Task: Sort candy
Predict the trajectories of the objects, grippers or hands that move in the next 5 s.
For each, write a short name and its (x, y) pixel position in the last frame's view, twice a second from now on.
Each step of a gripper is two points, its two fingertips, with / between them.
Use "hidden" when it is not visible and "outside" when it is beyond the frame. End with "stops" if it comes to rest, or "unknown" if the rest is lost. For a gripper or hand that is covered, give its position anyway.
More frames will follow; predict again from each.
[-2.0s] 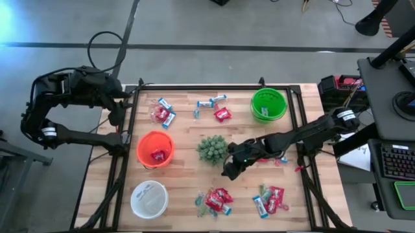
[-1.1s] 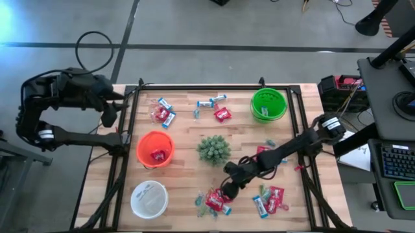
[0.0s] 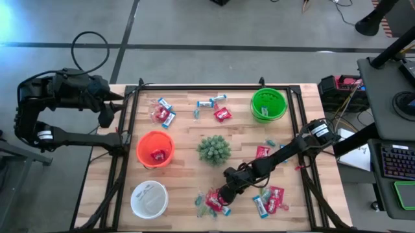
red candy packet: (223, 196) (225, 193) (226, 181) (207, 150) (187, 129) (175, 120) (169, 116) (169, 115) (166, 114) (156, 118) (150, 123)
robot's left gripper: (125, 100)/(128, 107) (125, 100)/(128, 107) (139, 102)/(140, 110) (155, 105)/(154, 113) (164, 107)/(163, 115) (168, 109)/(166, 117) (167, 111)/(166, 119) (170, 112)/(168, 120) (168, 116)/(168, 117) (156, 122)/(156, 122) (147, 124)/(147, 124)
robot's right gripper: (225, 198)/(229, 195) (230, 194)/(230, 194) (227, 183)/(227, 183) (208, 151)/(208, 151) (188, 131)/(189, 131) (176, 122)/(176, 121) (173, 118)/(173, 118) (172, 116)/(172, 116) (172, 117)/(172, 117) (173, 117)/(175, 112) (208, 104)/(212, 99)

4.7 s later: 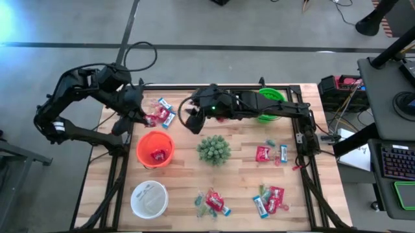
red candy packet: (151, 120) (149, 125) (150, 131) (152, 136) (153, 138) (154, 143) (155, 147) (157, 152) (157, 156) stops
robot's left gripper: (149, 123)/(148, 124) (147, 125)/(147, 125) (150, 134)/(150, 134) (152, 137)/(152, 137) (152, 139)/(152, 139) (152, 140)/(152, 140) (153, 142)/(153, 142) (149, 139)/(151, 141) (149, 136)/(151, 140) (151, 135)/(151, 139) (152, 131)/(152, 136)
robot's right gripper: (188, 109)/(192, 103) (222, 98)/(226, 93) (242, 75)/(245, 70) (264, 54)/(269, 51) (276, 45)/(281, 41) (284, 35)/(290, 32) (283, 27)/(289, 24) (282, 29)/(289, 25) (277, 44)/(284, 40) (270, 60)/(277, 57) (251, 88)/(256, 84)

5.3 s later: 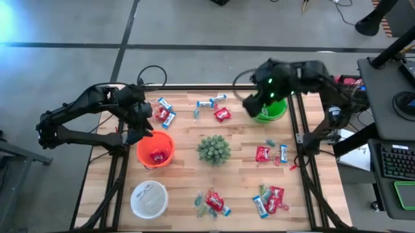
robot's right gripper: (243, 108)/(248, 104) (219, 145)/(224, 139) (202, 158)/(206, 152) (198, 170)/(202, 163) (197, 183)/(201, 177) (198, 184)/(201, 177) (198, 181)/(202, 175) (198, 186)/(205, 181) (201, 191)/(208, 188) (206, 192)/(214, 190) (205, 190)/(212, 188)

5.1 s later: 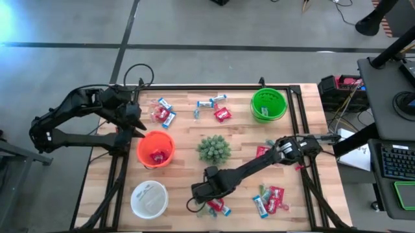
robot's right gripper: (205, 190)/(212, 188) (205, 193)/(212, 192) (210, 193)/(214, 192) (212, 192)/(212, 192) (211, 188)/(211, 188) (213, 189)/(214, 188) (213, 188)/(213, 188) (213, 189)/(213, 188) (209, 191)/(209, 191) (208, 194)/(208, 194) (195, 195)/(196, 195)

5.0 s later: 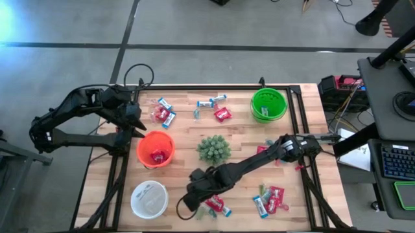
pink candy in clear wrapper: hidden hidden hidden hidden (152, 196) (148, 191) (145, 204) stops
robot's left gripper: (145, 131)/(144, 138) (145, 131)/(144, 138) (151, 127)/(150, 134) (151, 129)/(149, 135) (150, 125)/(148, 132) (144, 120)/(142, 127) (144, 123)/(142, 130) (138, 126)/(136, 133) (136, 118)/(135, 125) (142, 116)/(142, 123) (153, 102)/(155, 109)
robot's right gripper: (195, 195)/(196, 195) (171, 189)/(171, 188) (160, 187)/(160, 186) (154, 190)/(154, 190) (149, 190)/(149, 190) (148, 187)/(149, 184) (156, 188)/(157, 185) (180, 179)/(183, 176) (196, 147)/(199, 143) (204, 115)/(206, 111) (226, 87)/(228, 84)

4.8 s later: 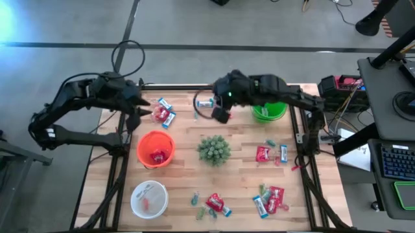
robot's left gripper: (150, 106)/(152, 113) (148, 98)/(151, 104) (138, 91)/(142, 97) (131, 90)/(136, 95) (129, 89)/(133, 95) (139, 96)/(142, 102) (139, 88)/(143, 94) stops
robot's right gripper: (216, 97)/(218, 94) (231, 80)/(233, 75) (229, 87)/(233, 81) (224, 99)/(229, 95) (220, 103)/(224, 100) (224, 109)/(228, 105) (222, 112)/(225, 108) (221, 115)/(225, 111) (221, 117)/(224, 113) (223, 116)/(224, 115) (227, 113)/(227, 113)

